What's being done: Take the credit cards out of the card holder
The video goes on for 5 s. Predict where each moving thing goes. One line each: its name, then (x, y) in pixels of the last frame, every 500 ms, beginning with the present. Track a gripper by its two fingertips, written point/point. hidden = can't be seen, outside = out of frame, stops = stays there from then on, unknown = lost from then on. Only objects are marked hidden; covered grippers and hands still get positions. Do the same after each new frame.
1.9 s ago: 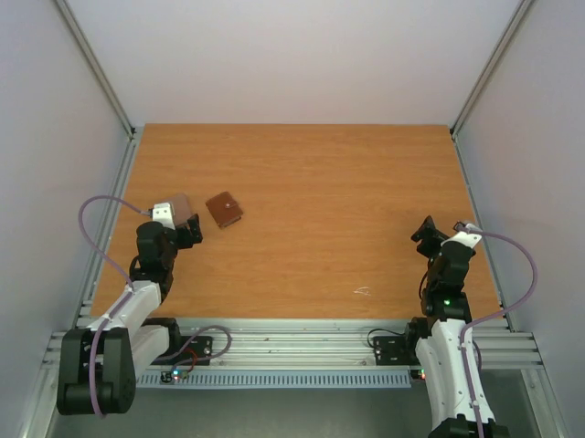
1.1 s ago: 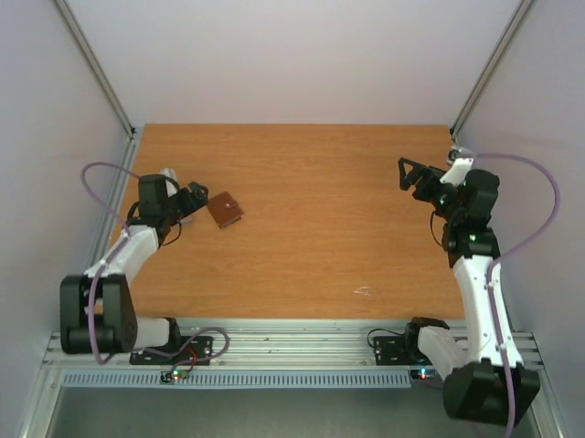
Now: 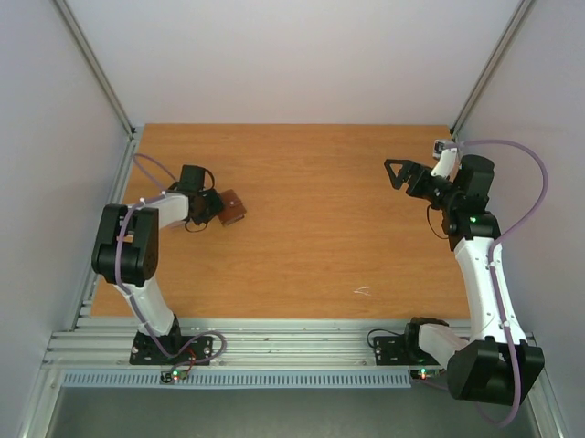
brown leather card holder: (229, 207) (240, 204) (255, 206) (269, 188) (274, 189) (275, 201) (276, 205) (262, 176) (257, 172) (253, 172) (262, 179)
robot's left gripper: (216, 211)/(223, 207) (229, 204)/(229, 204) (242, 206)/(242, 206) (253, 181)/(253, 181) (256, 180)/(257, 181) (262, 187)/(264, 204) (268, 205)/(268, 208) (255, 177)/(256, 178) (250, 173)/(251, 174) (247, 172)/(249, 173) (251, 177)/(253, 178)
robot's right gripper: (383, 168)/(412, 161) (374, 171)/(401, 163) (285, 206)/(299, 193) (284, 191)/(292, 167) (282, 180)/(282, 177) (280, 195)/(280, 191) (281, 200)/(280, 196) (295, 176)/(308, 159) (262, 180)/(270, 165) (259, 169)/(264, 160) (287, 158)/(287, 158)

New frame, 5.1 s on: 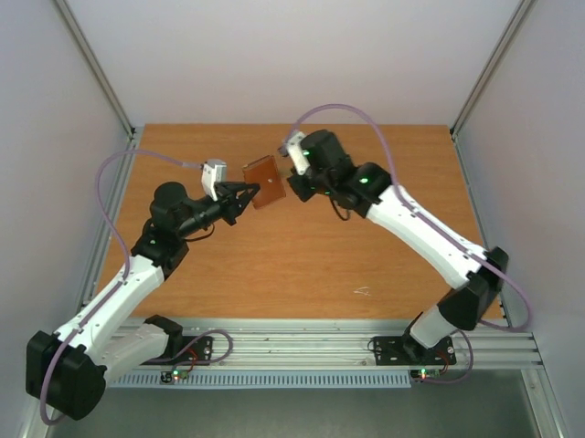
brown leather card holder: (265, 182) (271, 183) (274, 185) (273, 185) (272, 184) hidden hidden (260, 158) (257, 168) (253, 175) (249, 177)
blue credit card: hidden hidden hidden hidden hidden hidden hidden hidden hidden (263, 176) (246, 182)
robot's left gripper: (255, 183)/(256, 184) (261, 185)/(262, 186) (264, 185)/(265, 187) (265, 187)/(265, 188) (259, 173)/(266, 187) (245, 164)/(266, 182) (245, 166)/(269, 187) (227, 167)/(254, 181) (250, 171)/(270, 192) (256, 178)/(256, 178) (255, 176)/(255, 176)
robot's right gripper: (295, 169)/(296, 167) (298, 201)/(303, 187) (301, 196)/(304, 182) (288, 203)/(289, 179) (281, 193)/(281, 190) (284, 169)/(287, 166) (268, 175)/(271, 173) (277, 172)/(280, 170) (274, 183)/(276, 180) (278, 196)/(283, 184) (275, 195)/(282, 174)

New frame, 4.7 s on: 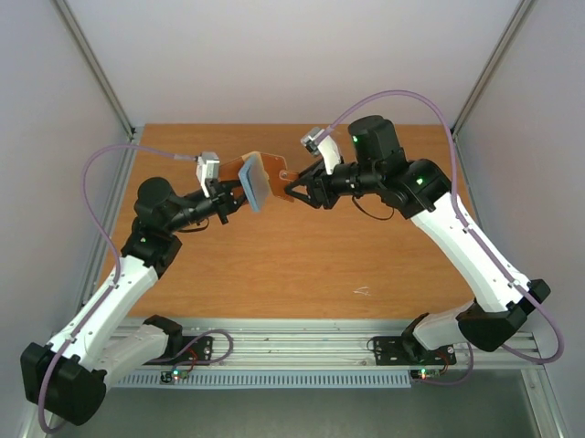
brown leather card holder: (256, 178) (242, 176) (240, 176) (252, 174) (265, 171) (265, 179) (244, 200) (239, 197) (259, 200) (273, 197) (273, 191)
blue credit card: (250, 183) (242, 180) (243, 180) (250, 178) (258, 175) (258, 184) hidden hidden hidden (261, 201) (261, 197)
robot's left gripper: (257, 180)/(257, 180) (252, 175)/(252, 175) (251, 177)/(251, 177) (253, 177)/(253, 177) (248, 170)/(266, 190) (256, 178)/(257, 179) (242, 181)/(244, 182) (226, 193)/(228, 195) (257, 195)/(259, 196) (263, 198)/(264, 200) (262, 191)/(263, 193)
robot's right gripper: (286, 193)/(291, 178) (257, 209)/(266, 180) (247, 201)/(263, 170) (271, 180)/(271, 179) (280, 175)/(280, 174) (282, 181)/(282, 180) (314, 184)/(326, 171) (266, 219)/(271, 205) (265, 191)/(269, 183) (278, 202)/(280, 192) (285, 207)/(287, 198)

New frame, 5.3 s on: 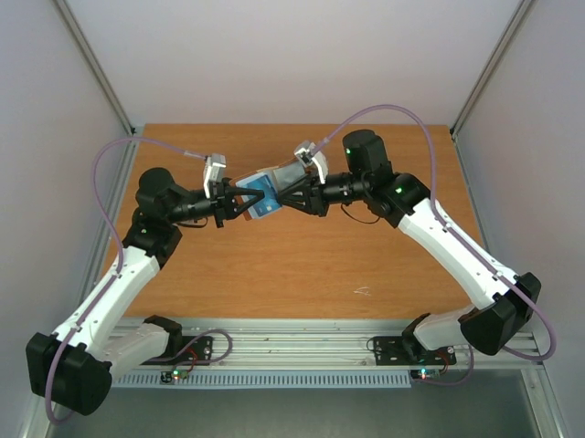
brown leather card holder: (273, 190) (273, 190) (272, 191) (272, 195) (272, 193) (273, 193) (269, 189) (252, 189) (242, 192) (244, 193) (249, 194)
blue credit card: (261, 196) (261, 197) (262, 198) (266, 200) (273, 194) (281, 193) (305, 181) (365, 188) hidden hidden (400, 214)
robot's left gripper: (263, 191)/(263, 193) (262, 192)/(263, 194) (262, 193)/(262, 195) (264, 194)/(265, 201) (264, 194)/(265, 200) (264, 196)/(265, 198) (264, 193)/(264, 196) (235, 195)/(237, 196) (232, 196)/(234, 196) (230, 197)/(233, 197) (236, 197)/(238, 197)
robot's right gripper: (277, 201)/(278, 195) (275, 198)/(275, 198) (271, 197)/(271, 197) (279, 197)/(279, 197) (287, 193)/(287, 193) (291, 192)/(291, 192) (305, 189)/(305, 189) (384, 180)/(384, 180) (412, 209)/(412, 209) (403, 216)/(403, 216) (404, 184)/(413, 203)

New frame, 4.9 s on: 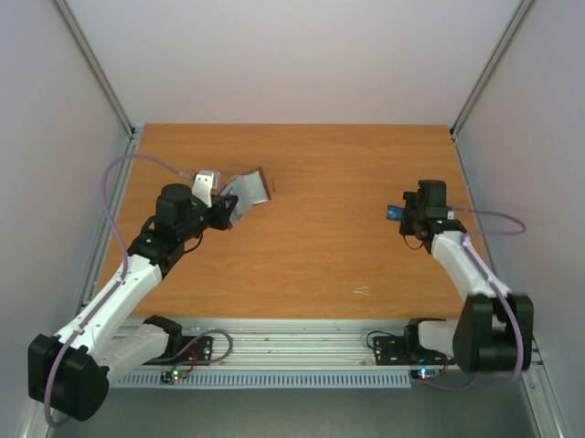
brown leather card holder: (245, 194) (266, 193) (269, 202) (273, 202) (283, 202) (280, 202) (253, 196) (245, 206) (263, 203) (265, 201) (259, 200)
dark grey VIP card: hidden (251, 201) (256, 208) (259, 208) (270, 206) (263, 206) hidden hidden (254, 206) (253, 204) (250, 203)
robot's left gripper: (234, 197)/(236, 198) (255, 193)/(256, 194) (262, 200)/(263, 202) (264, 202)/(265, 205) (260, 199)/(264, 211) (260, 200)/(264, 211) (248, 192)/(250, 193) (238, 207)/(240, 208) (254, 205)/(256, 206) (257, 205)/(258, 206) (234, 203)/(235, 204)
robot's right gripper: (404, 197)/(410, 218) (297, 188)/(318, 160) (274, 209)/(285, 178) (277, 191)/(277, 190) (291, 192)/(291, 191) (286, 193)/(286, 192) (307, 188)/(317, 178) (271, 205)/(279, 193) (256, 198)/(272, 185) (281, 189)/(284, 187) (296, 202)/(306, 194)

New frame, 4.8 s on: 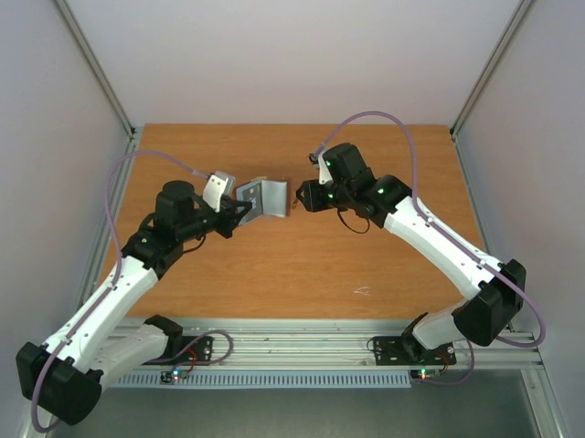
brown leather card holder: (262, 200) (252, 200) (248, 201) (250, 200) (249, 189) (267, 191) (279, 196) (280, 200) stops
dark grey VIP card: (250, 203) hidden hidden hidden (239, 189) (257, 194) (269, 201) (271, 204) (273, 204) (276, 204) (279, 206)
robot's left gripper: (249, 203)/(250, 204) (222, 201)/(224, 202) (235, 203)/(237, 204) (237, 203)/(239, 204) (237, 195)/(239, 195) (252, 198)/(254, 199) (267, 202)/(268, 203) (268, 206)/(268, 207) stops
robot's right gripper: (297, 197)/(308, 189) (259, 206)/(265, 197) (243, 186)/(246, 184) (233, 182)/(234, 181) (237, 189)/(238, 188) (264, 196)/(267, 194) (280, 201)/(283, 194) (282, 205)/(283, 204) (285, 204)/(285, 204) stops

